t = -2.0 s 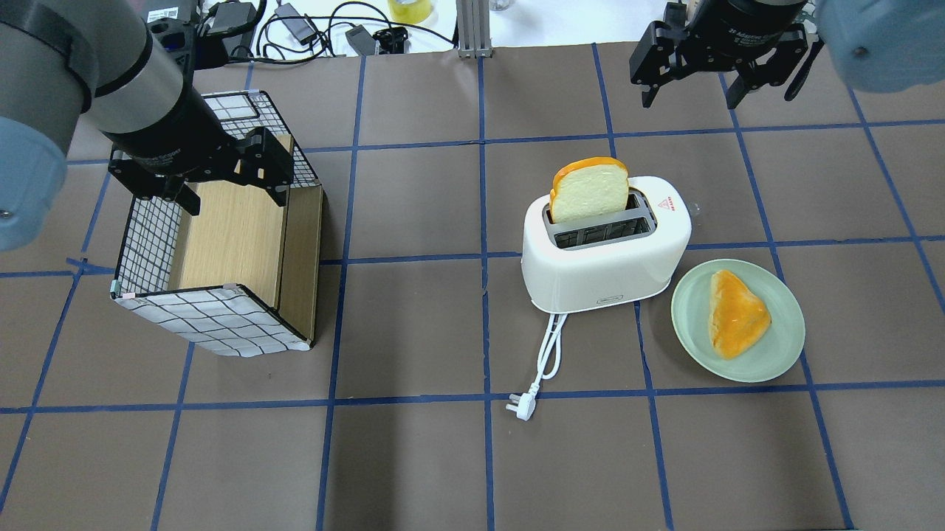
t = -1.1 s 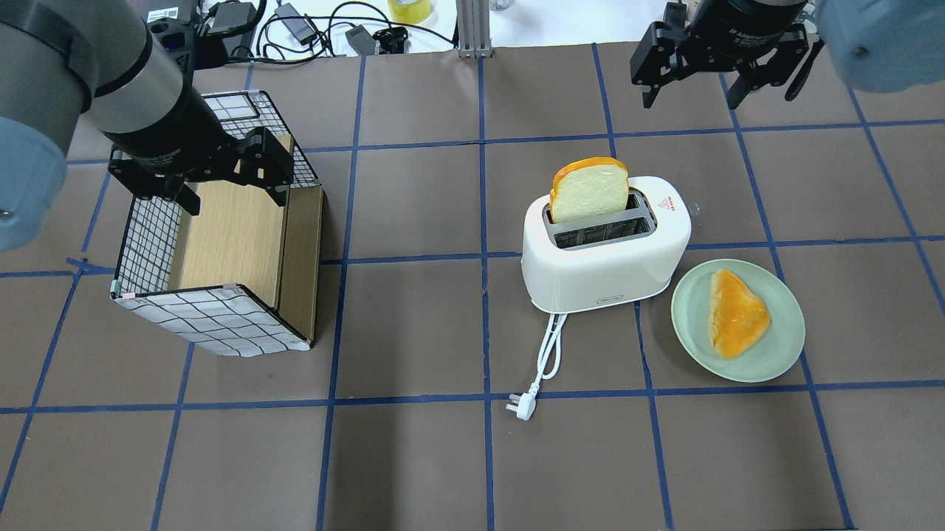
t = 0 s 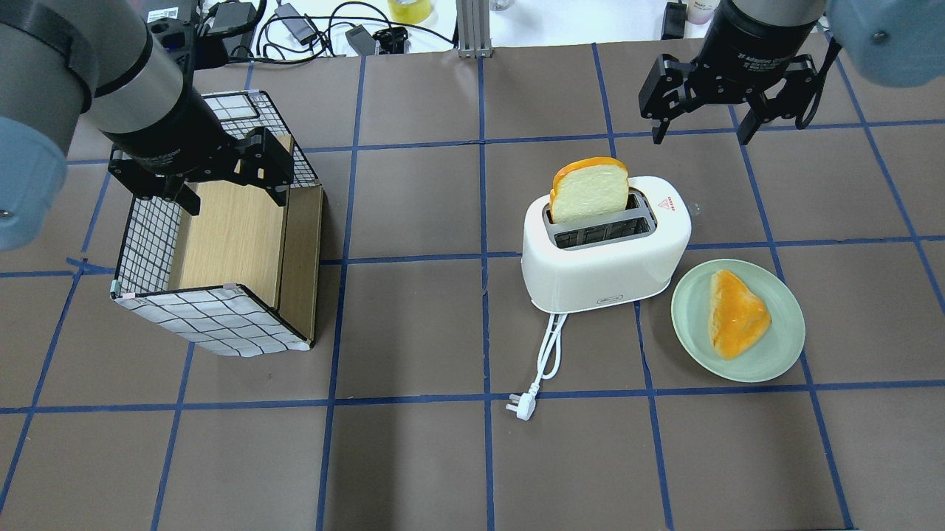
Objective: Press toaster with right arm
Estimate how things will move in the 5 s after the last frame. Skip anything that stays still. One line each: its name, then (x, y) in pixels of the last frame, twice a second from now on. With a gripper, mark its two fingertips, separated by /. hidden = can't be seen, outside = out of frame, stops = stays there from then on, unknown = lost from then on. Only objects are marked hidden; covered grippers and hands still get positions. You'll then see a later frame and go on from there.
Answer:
robot's right gripper: (660, 138)/(739, 138) (715, 144)/(792, 134) (740, 133)/(809, 129) (715, 127)/(771, 127) (704, 132)/(742, 136) (711, 155)/(719, 157) (696, 167)/(696, 167) (692, 176)/(692, 176) (702, 201)/(703, 201) (701, 202)/(702, 202) (695, 194)/(695, 194)

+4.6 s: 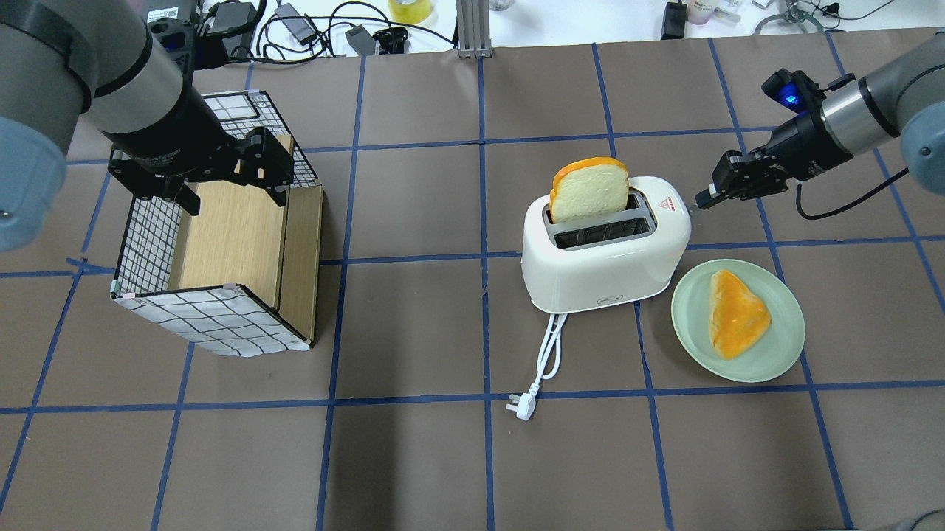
white bread slice with orange crust: (589, 195) (589, 195) (590, 197) (592, 204) (599, 210) (608, 215) (613, 213) (604, 211) (598, 196) (600, 187) (600, 187)
robot's right gripper: (700, 201)/(701, 201) (694, 193)/(694, 194) (689, 205)/(689, 205) (687, 213)/(688, 213) (690, 223)/(690, 223) (695, 233)/(695, 233) (698, 239)/(698, 239) (700, 234)/(700, 234) (704, 218)/(705, 218) (733, 193)/(735, 194) (791, 157)/(834, 167)

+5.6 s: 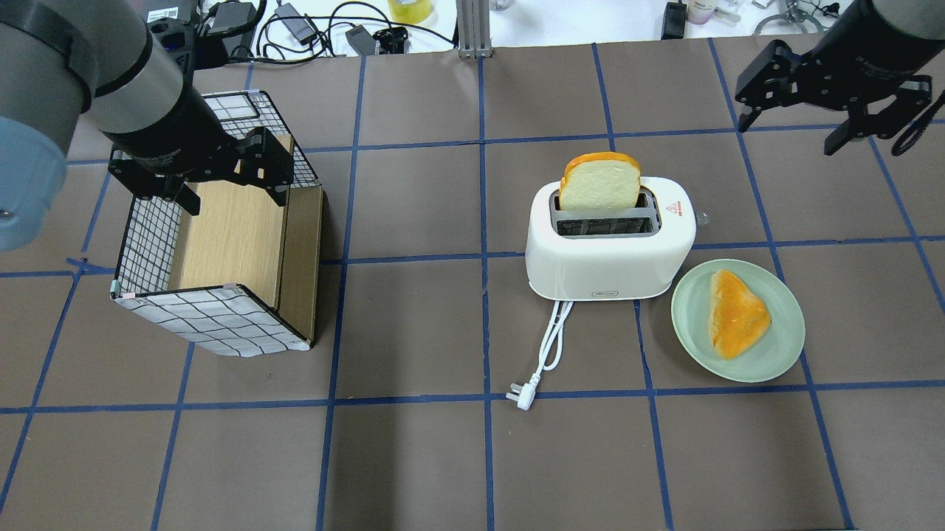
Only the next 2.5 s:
robot's right gripper: (745, 125)/(824, 147) (689, 119)/(768, 140) (670, 125)/(750, 143) (649, 135)/(728, 143) stops

